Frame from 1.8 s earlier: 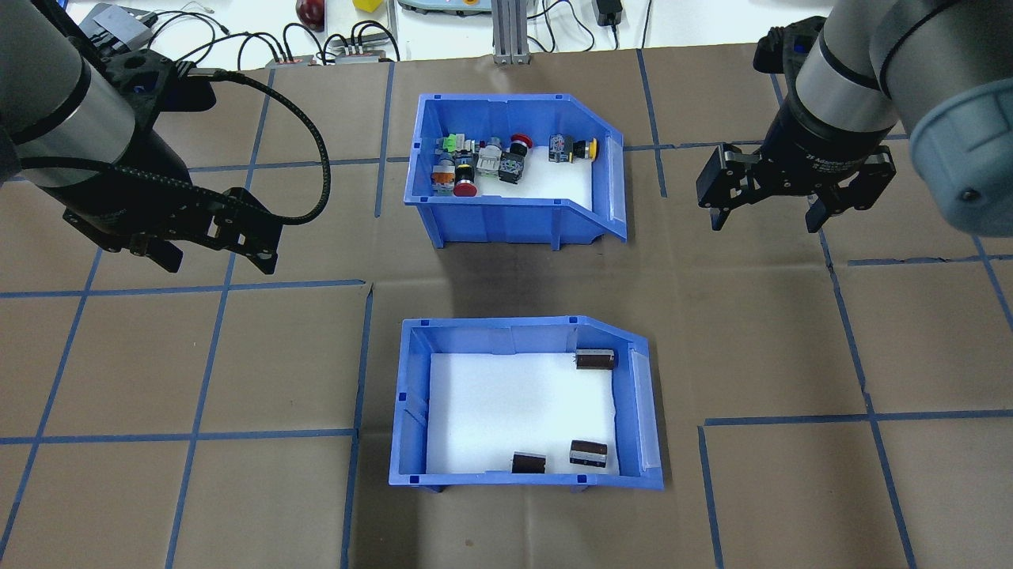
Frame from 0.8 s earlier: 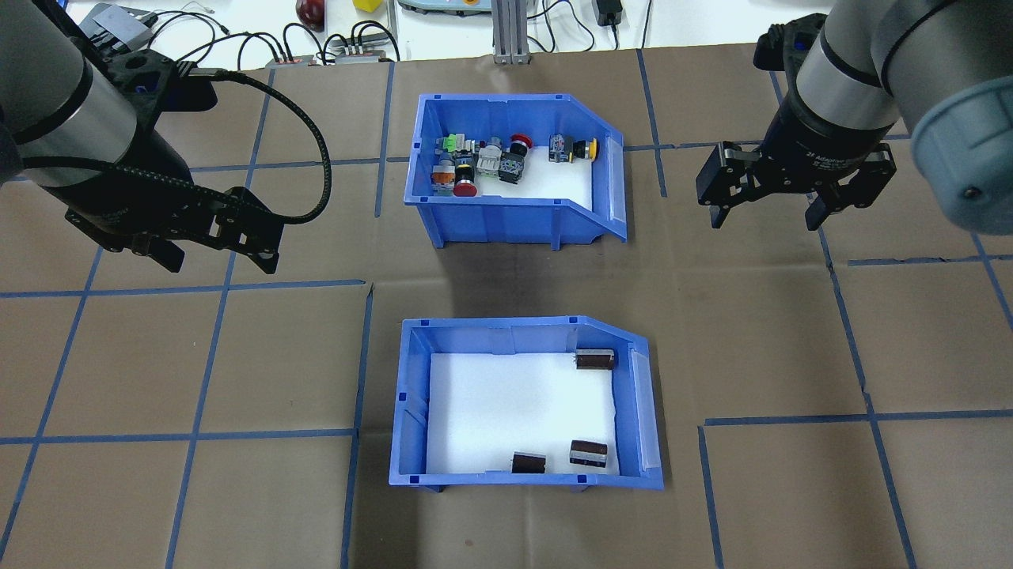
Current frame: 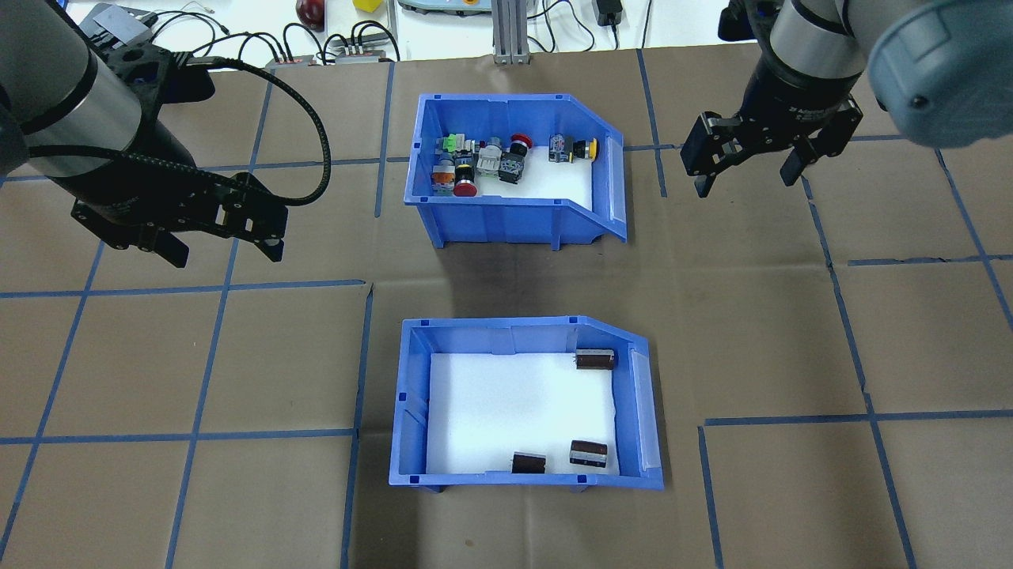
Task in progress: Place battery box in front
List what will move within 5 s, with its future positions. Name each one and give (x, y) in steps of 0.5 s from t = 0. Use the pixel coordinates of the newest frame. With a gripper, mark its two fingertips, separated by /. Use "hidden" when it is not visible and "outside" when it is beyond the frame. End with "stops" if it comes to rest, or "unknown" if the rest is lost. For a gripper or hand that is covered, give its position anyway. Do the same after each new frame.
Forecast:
blue bin with coloured push buttons: (516, 171) (516, 171) (516, 171) (516, 171) (516, 171) (516, 171) (516, 171) (515, 170) (529, 155) (605, 113) (685, 86)
blue bin with black batteries: (526, 403) (526, 403) (526, 403) (526, 403) (526, 403) (526, 403) (526, 403) (526, 403) (526, 403) (519, 362) (475, 294)
robot's left gripper: (188, 259)/(276, 254) (213, 278)/(296, 239) (285, 367)/(344, 297) (364, 455)/(393, 372) (428, 517)/(442, 432) (460, 526)/(467, 444) (483, 507)/(487, 432) (496, 494)/(497, 464) (500, 479)/(500, 479) (496, 446)/(496, 446) (449, 370)/(449, 370)
robot's right gripper: (702, 192)/(782, 181) (667, 158)/(727, 127) (595, 155)/(629, 111) (536, 165)/(552, 115) (490, 194)/(501, 145) (487, 225)/(496, 180) (494, 221)/(497, 208) (492, 214)/(492, 211) (500, 190)/(500, 188) (577, 149)/(577, 146) (667, 122)/(667, 119)

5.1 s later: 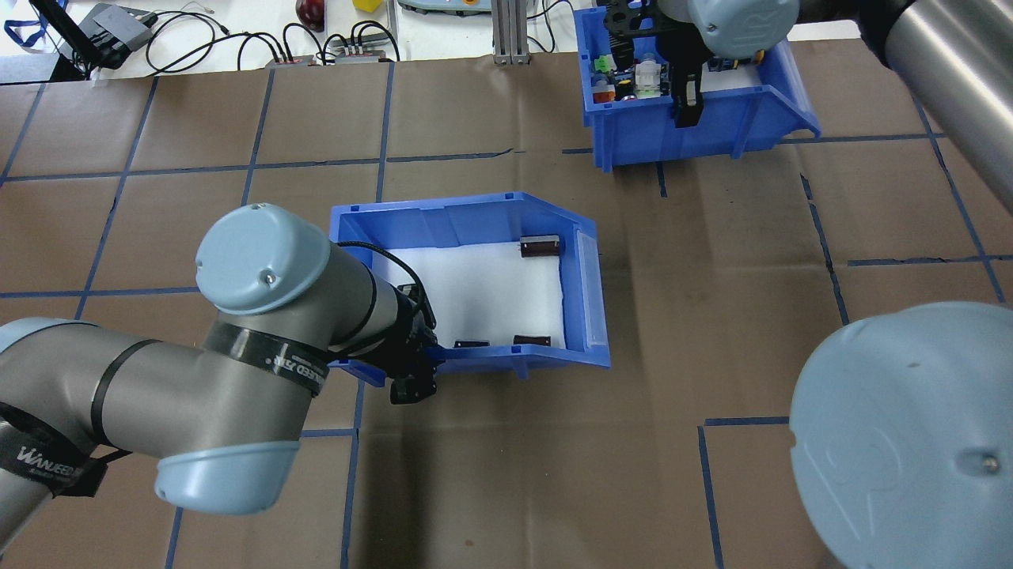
blue bin with coloured push buttons: (693, 84) (761, 105) (804, 144) (831, 189) (834, 199) (833, 216) (826, 245) (812, 295) (751, 320) (683, 339) (606, 349)
blue bin with black batteries: (469, 286) (439, 223) (453, 169) (496, 135) (534, 151) (536, 164) (530, 169) stops
robot's left gripper: (442, 363)/(442, 363) (410, 291)/(410, 291) (431, 210)/(431, 210) (479, 177)/(479, 175) (519, 198)/(518, 191) (519, 210)/(518, 186) (516, 214)/(515, 167) (484, 208)/(488, 157) (340, 218)/(394, 170) (239, 241)/(327, 224) (190, 298)/(281, 300)
robot's right gripper: (676, 121)/(676, 119) (755, 138)/(755, 135) (805, 182)/(804, 180) (832, 238)/(831, 235) (837, 254)/(837, 250) (834, 269)/(833, 266) (828, 301)/(827, 298) (808, 357)/(807, 353) (745, 386)/(745, 382) (664, 414)/(664, 410) (587, 428)/(587, 424)

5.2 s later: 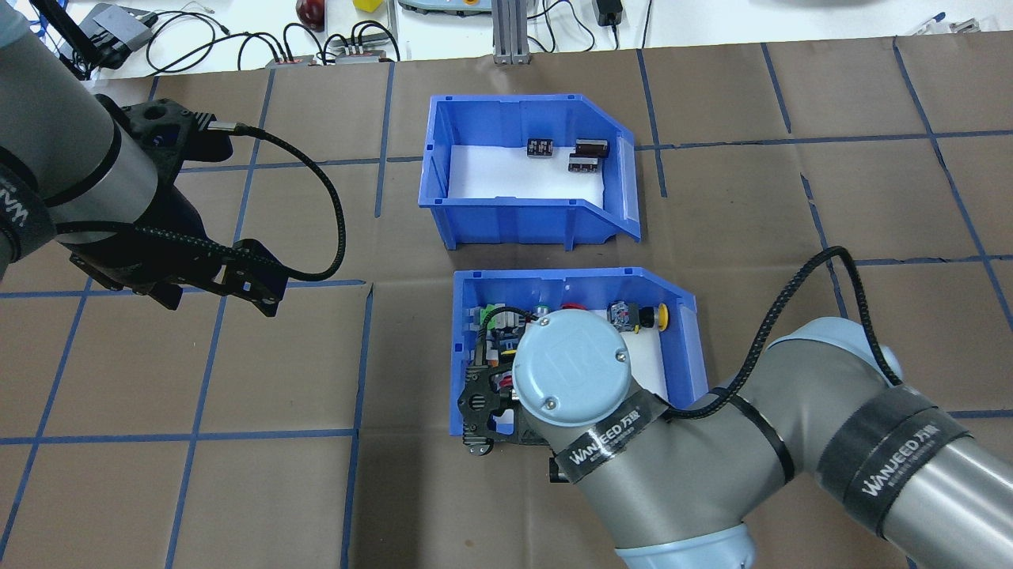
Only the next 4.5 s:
robot's left gripper: (181, 301)/(271, 307) (152, 303)/(246, 307) (135, 323)/(234, 321) (135, 331)/(235, 328) (137, 336)/(237, 334) stops
robot's right gripper: (562, 432)/(562, 427) (556, 442)/(555, 435) (558, 475)/(556, 401) (552, 452)/(552, 377) (592, 408)/(603, 333) (669, 308)/(710, 248) (728, 241)/(805, 216) (725, 211)/(816, 217) (720, 217)/(809, 226) (720, 216)/(809, 225)

